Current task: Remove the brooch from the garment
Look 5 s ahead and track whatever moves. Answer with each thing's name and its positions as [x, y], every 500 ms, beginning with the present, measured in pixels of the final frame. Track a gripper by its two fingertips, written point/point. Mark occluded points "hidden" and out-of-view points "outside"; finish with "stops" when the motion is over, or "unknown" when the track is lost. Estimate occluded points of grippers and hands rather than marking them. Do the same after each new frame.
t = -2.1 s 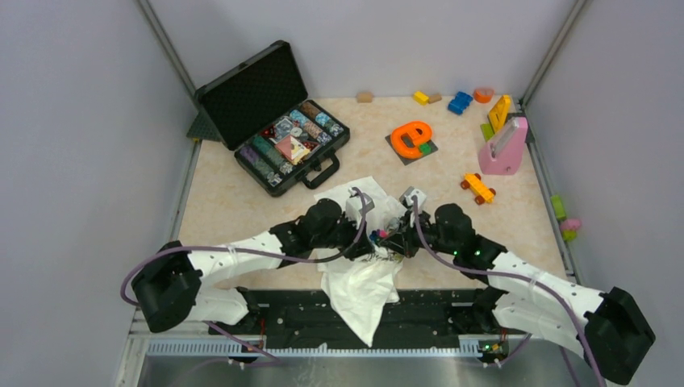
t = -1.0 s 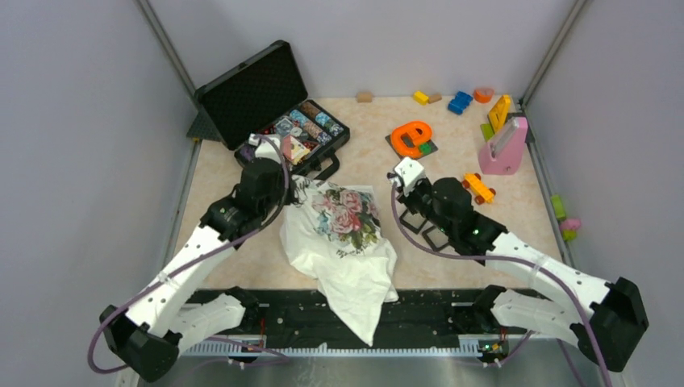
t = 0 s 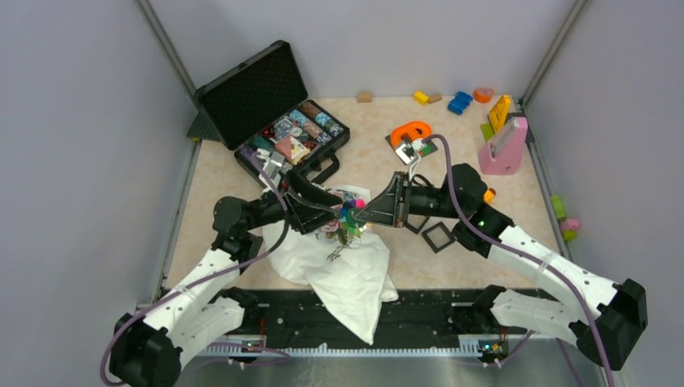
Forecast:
robot's left gripper: [342, 199]/[341, 212] [347, 208]/[346, 215] [351, 212]/[351, 212] [354, 208]/[354, 208] [355, 210]/[355, 210] [360, 214]/[360, 214] stops
robot's right gripper: [355, 214]/[355, 214] [350, 207]/[351, 207] [350, 207]/[350, 207] [353, 211]/[356, 205] [359, 197]/[362, 196] [359, 197]/[362, 198] [359, 200]/[360, 200] [361, 199]/[365, 200] [362, 203]/[363, 203] stops

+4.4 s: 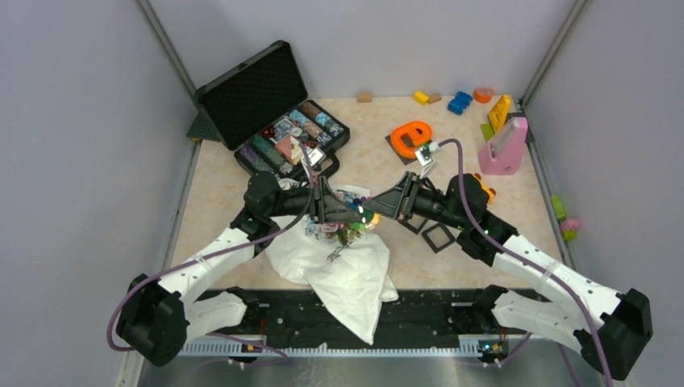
robot's left gripper: [361, 215]/[361, 215] [361, 215]/[361, 215] [360, 217]/[360, 217] [360, 217]/[360, 217] [348, 202]/[348, 202] [294, 215]/[294, 215] [325, 230]/[325, 230] [356, 230]/[356, 230] [362, 227]/[362, 227] stops
robot's right gripper: [363, 203]/[364, 203] [360, 204]/[365, 204] [359, 205]/[362, 205] [363, 206]/[366, 206] [372, 205]/[383, 205] [381, 212]/[394, 211] [372, 222]/[383, 217] [363, 216]/[370, 217] stops

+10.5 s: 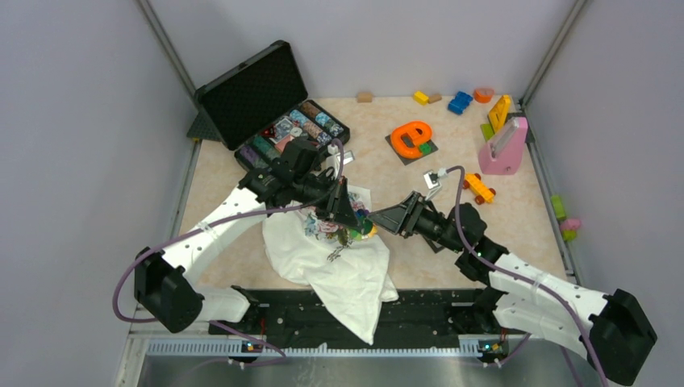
robot's right gripper: [367, 215]/[371, 216] [368, 216]/[368, 216] [367, 217]/[371, 217] [384, 233]/[389, 223] [370, 254]/[376, 241] [368, 243]/[373, 231] [367, 238]/[372, 226] [366, 235]/[372, 225] [372, 239]/[376, 224] [375, 237]/[378, 226] [377, 234]/[377, 224]

